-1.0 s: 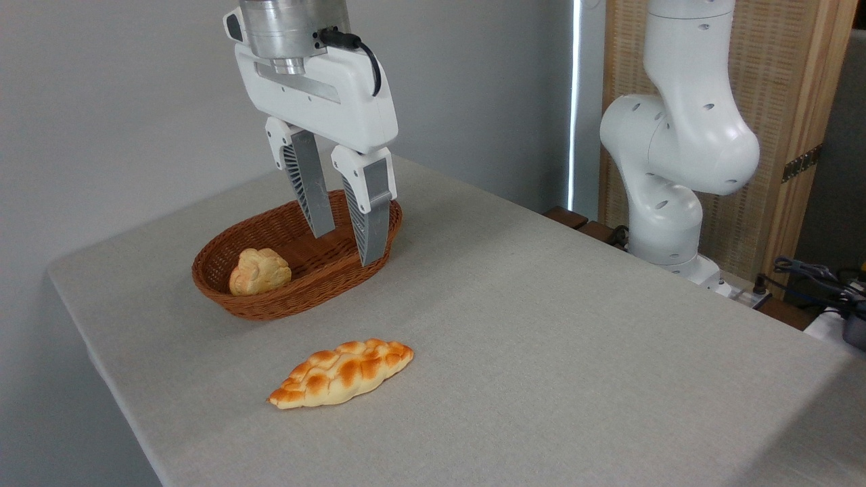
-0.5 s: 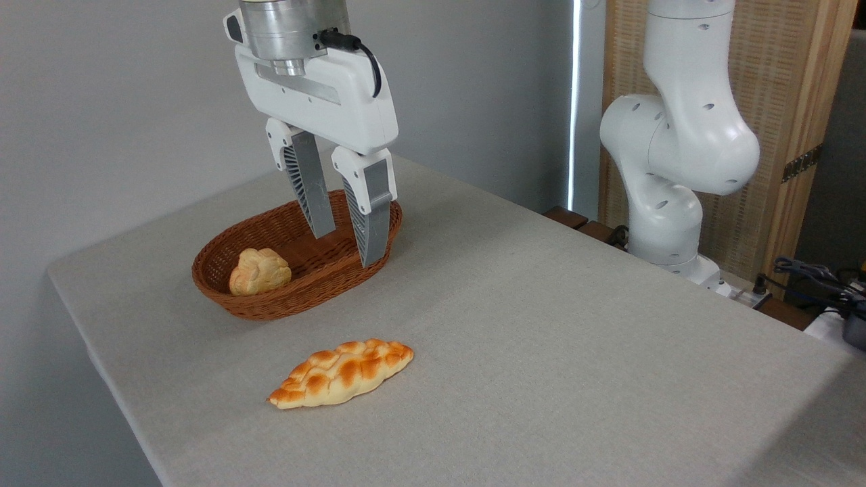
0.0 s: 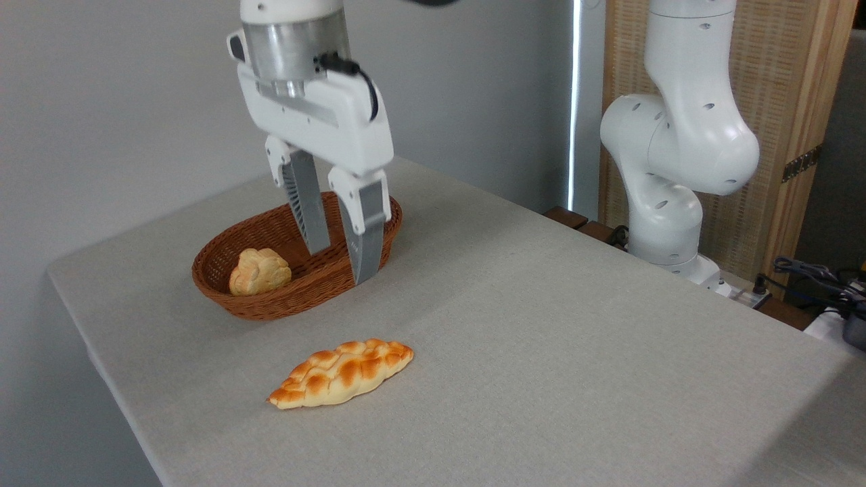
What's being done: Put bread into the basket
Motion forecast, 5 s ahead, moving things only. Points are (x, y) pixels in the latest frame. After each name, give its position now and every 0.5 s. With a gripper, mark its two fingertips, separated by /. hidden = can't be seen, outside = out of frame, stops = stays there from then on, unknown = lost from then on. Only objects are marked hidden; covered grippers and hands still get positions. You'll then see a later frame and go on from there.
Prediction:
long braided bread: (341, 373) (341, 373) (340, 373) (340, 373) (340, 372) (334, 295) (329, 219) (331, 209) (336, 225) (341, 243) (344, 254)
robot gripper: (318, 252)/(364, 283) (325, 311)/(363, 344) (331, 334)/(364, 367) (337, 358)/(366, 390) (340, 367)/(360, 385) (332, 285)/(353, 301) (325, 208)/(344, 222) (328, 200)/(347, 212) (323, 199)/(346, 216) (316, 196)/(343, 219) (312, 198)/(345, 225)

